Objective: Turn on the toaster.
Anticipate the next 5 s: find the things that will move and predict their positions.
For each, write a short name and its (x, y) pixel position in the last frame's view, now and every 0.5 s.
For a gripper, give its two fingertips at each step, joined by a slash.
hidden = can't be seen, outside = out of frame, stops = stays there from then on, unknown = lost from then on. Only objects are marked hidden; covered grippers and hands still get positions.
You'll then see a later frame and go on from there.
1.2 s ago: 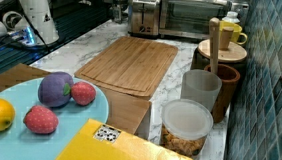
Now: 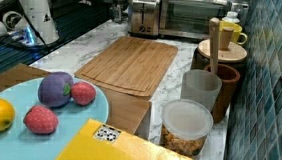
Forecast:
black toaster lever: (142, 10) (142, 10) (142, 10) (142, 10) (142, 10) (142, 10) (142, 12) (142, 15) (142, 18) (142, 21) (142, 21)
robot gripper: outside outside outside outside outside (137, 5)/(140, 5) (138, 9)/(141, 9) (139, 13)/(141, 13) (139, 17)/(141, 17) (139, 19)/(141, 19) (139, 19)/(141, 19)

